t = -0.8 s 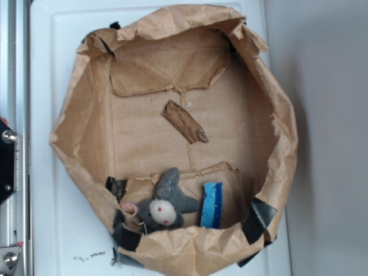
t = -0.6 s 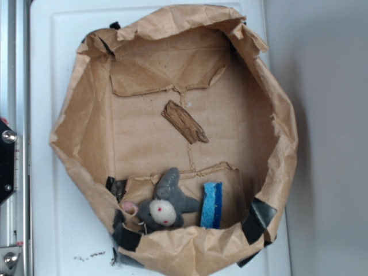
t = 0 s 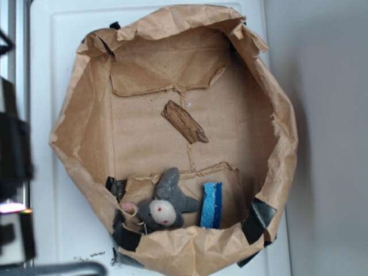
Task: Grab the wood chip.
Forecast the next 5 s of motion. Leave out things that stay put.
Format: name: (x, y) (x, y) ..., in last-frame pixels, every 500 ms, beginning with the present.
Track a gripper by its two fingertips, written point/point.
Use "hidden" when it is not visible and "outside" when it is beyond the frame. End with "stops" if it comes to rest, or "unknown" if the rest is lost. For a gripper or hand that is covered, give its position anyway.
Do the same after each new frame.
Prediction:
black robot gripper: outside (109, 230)/(141, 170) (130, 228)/(162, 170) (158, 206)/(190, 152) (181, 162)/(213, 114) (196, 144)/(226, 102) (181, 132)/(207, 95) (166, 131)/(193, 97) (167, 132)/(192, 100) (173, 136)/(193, 110) (176, 133)/(190, 115)

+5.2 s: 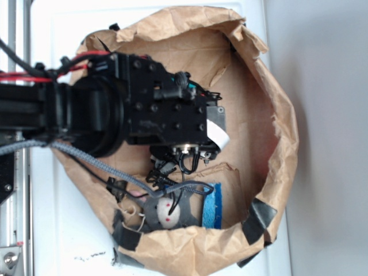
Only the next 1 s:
black robot gripper: (177, 132)/(189, 117) (166, 142)/(179, 125) (151, 137)/(167, 117)

